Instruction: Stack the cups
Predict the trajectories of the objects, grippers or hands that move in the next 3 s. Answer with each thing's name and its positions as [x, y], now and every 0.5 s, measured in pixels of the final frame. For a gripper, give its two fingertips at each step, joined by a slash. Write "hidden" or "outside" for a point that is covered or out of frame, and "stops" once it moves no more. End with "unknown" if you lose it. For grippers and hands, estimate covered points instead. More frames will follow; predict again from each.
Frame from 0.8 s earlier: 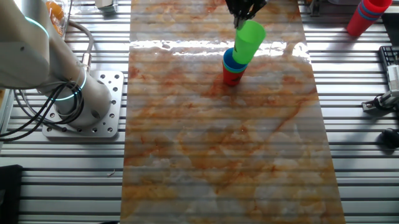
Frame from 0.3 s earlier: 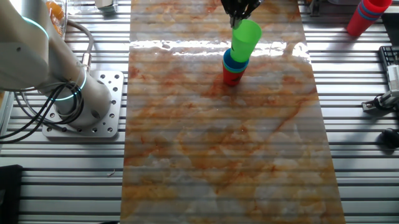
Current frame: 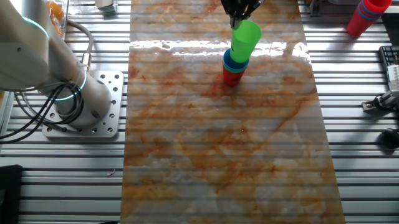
green plastic cup: [245, 40] [244, 41] [234, 60] stops
gripper: [235, 27]/[235, 27] [234, 28]/[234, 28] [232, 27]/[237, 29] [235, 23]/[241, 26] [256, 9]/[257, 10] [275, 39]/[275, 39] [282, 66]/[282, 66]

